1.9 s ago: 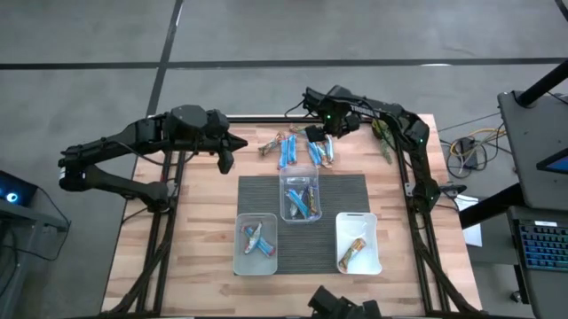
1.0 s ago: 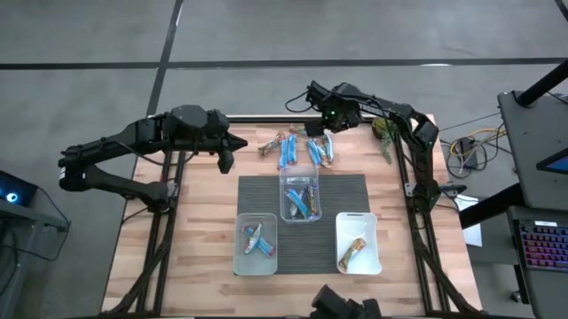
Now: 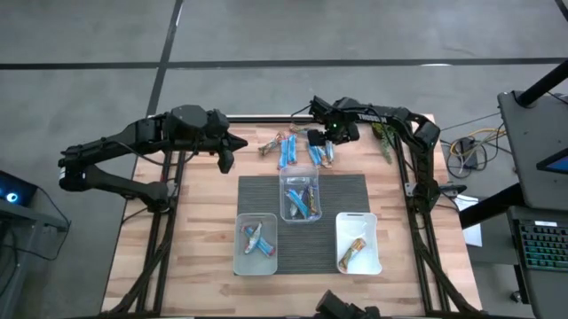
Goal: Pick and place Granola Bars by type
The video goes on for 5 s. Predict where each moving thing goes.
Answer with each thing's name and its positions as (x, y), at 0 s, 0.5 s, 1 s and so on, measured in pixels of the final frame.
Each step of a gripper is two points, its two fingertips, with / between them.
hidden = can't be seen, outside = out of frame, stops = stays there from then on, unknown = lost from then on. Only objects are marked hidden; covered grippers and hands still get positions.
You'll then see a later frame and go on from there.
silver-wrapped granola bar: (329, 149) (329, 149) (329, 149) (330, 149) (330, 149) (332, 149) (335, 148) (342, 144) (345, 152) (347, 170) (354, 198)
robot's right gripper: (323, 146)/(334, 145) (322, 143)/(334, 143) (322, 140)/(333, 140) (324, 143)/(334, 143) (324, 144)/(334, 144) (328, 146)/(333, 146) (330, 147)/(331, 146) (336, 138)/(338, 138) (342, 134)/(344, 134) (336, 160)/(337, 159) (339, 211)/(340, 210)

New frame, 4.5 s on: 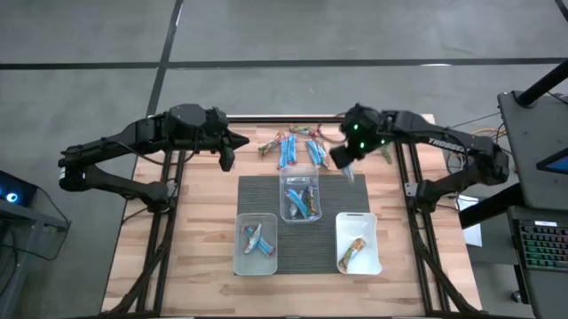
silver-wrapped granola bar: (347, 170) (354, 198) (362, 226) (365, 250) (355, 253) (345, 245) (344, 242) (344, 238) stops
robot's left gripper: (248, 141)/(248, 141) (248, 141)/(248, 141) (248, 141)/(248, 141) (250, 142)/(250, 142) (253, 143)/(253, 143) (253, 144)/(253, 144) (254, 144)/(254, 144) (254, 144)/(254, 144) (254, 144)/(254, 144) (256, 138)/(256, 138) (253, 127)/(253, 128)
robot's right gripper: (336, 160)/(337, 159) (339, 211)/(340, 210) (354, 229)/(355, 228) (358, 237)/(360, 237) (350, 242)/(352, 243) (345, 237)/(350, 238) (343, 236)/(351, 236) (345, 236)/(346, 236) (334, 231)/(334, 230) (324, 214)/(324, 214) (327, 192)/(327, 192)

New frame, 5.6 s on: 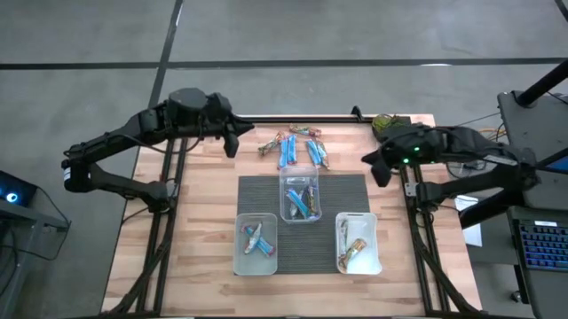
robot's left gripper: (252, 123)/(254, 125) (256, 120)/(261, 130) (259, 113)/(266, 124) (265, 119)/(270, 130) (267, 130)/(271, 140) (267, 139)/(272, 148) (266, 142)/(271, 151) (265, 144)/(270, 153) (264, 147)/(267, 152) stops
robot's right gripper: (362, 160)/(362, 160) (372, 153)/(372, 153) (369, 159)/(370, 159) (368, 164)/(369, 163) stops

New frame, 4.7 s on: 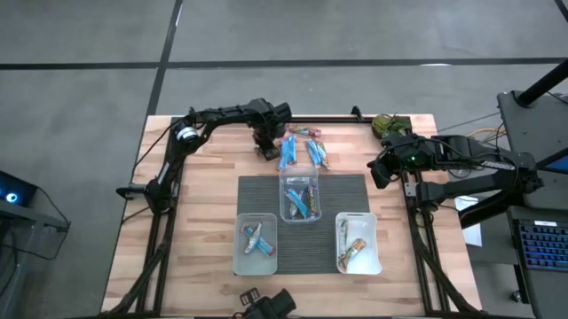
green and orange granola bar: (269, 144) (267, 138) (265, 131) (272, 136) (292, 158) (312, 180) (331, 187) (345, 197) (352, 200) (360, 203) (365, 210)
robot's left gripper: (263, 149)/(265, 153) (263, 146)/(265, 149) (263, 132)/(265, 136) (265, 141)/(267, 145) (279, 155)/(281, 160) (296, 183)/(296, 188) (321, 191)/(321, 196) (332, 200)/(331, 206) (337, 206)/(336, 211) (352, 204)/(352, 210) (353, 220)/(353, 225)
robot's right gripper: (368, 165)/(368, 165) (368, 165)/(368, 165) (368, 165)/(368, 165) (368, 165)/(368, 165) (369, 165)/(369, 165) (368, 166)/(369, 165) (369, 166)/(369, 165) (376, 163)/(376, 163) (389, 176)/(389, 176) (402, 171)/(402, 171) (402, 171)/(402, 171)

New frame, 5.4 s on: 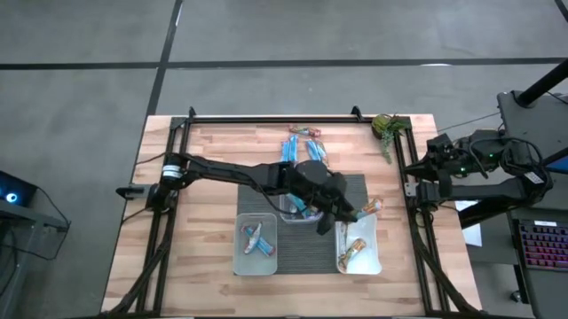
green and orange granola bar: (368, 209) (379, 213) (376, 219) (365, 226) (365, 228) (366, 228) (364, 226) (354, 232) stops
robot's left gripper: (358, 215)/(357, 220) (369, 218)/(369, 223) (366, 227)/(365, 231) (354, 231)/(354, 235) (353, 232)/(353, 236) (355, 231)/(354, 236) (353, 230)/(353, 234) (353, 227)/(352, 234) (354, 226)/(354, 226) (356, 209)/(356, 209) (336, 191)/(336, 191)

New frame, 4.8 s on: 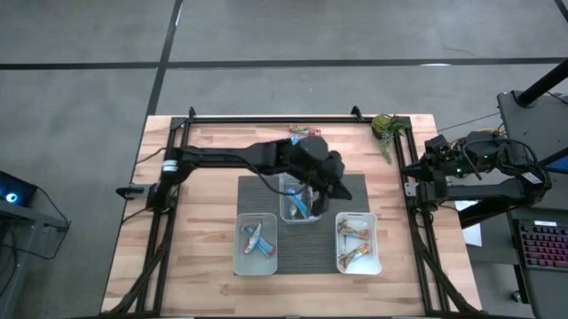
robot's left gripper: (351, 199)/(351, 199) (315, 180)/(315, 180) (276, 163)/(276, 163) (261, 160)/(261, 160) (244, 133)/(244, 133) (240, 130)/(240, 130) stops
robot's right gripper: (399, 172)/(399, 172) (397, 169)/(397, 169) (372, 166)/(372, 166) (348, 163)/(348, 163) (346, 148)/(346, 148) (346, 123)/(346, 123) (333, 120)/(334, 120) (331, 114)/(331, 113) (334, 114)/(334, 114) (331, 130)/(331, 130) (326, 139)/(327, 139)

